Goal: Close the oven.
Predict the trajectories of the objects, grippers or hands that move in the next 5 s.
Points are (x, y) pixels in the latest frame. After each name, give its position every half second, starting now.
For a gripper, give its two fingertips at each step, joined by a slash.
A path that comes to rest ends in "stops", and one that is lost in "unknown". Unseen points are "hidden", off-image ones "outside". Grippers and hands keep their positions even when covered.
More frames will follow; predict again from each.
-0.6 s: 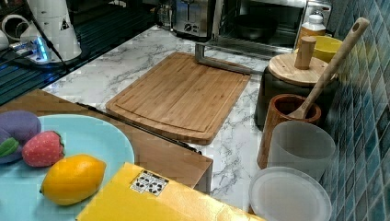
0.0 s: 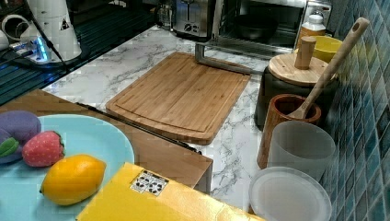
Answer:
robot gripper: outside outside outside outside outside (219, 63)/(232, 65) (220, 62)/(232, 64) (221, 60)/(233, 62) (222, 57)/(233, 59) (223, 51)/(234, 52) (224, 45)/(235, 46)

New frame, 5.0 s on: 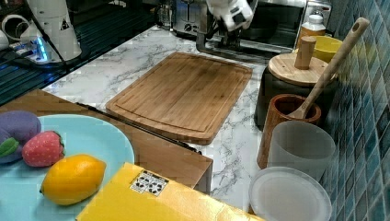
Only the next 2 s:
toaster oven glass door: (247, 45) (250, 38) (252, 31) (255, 25) (256, 22)

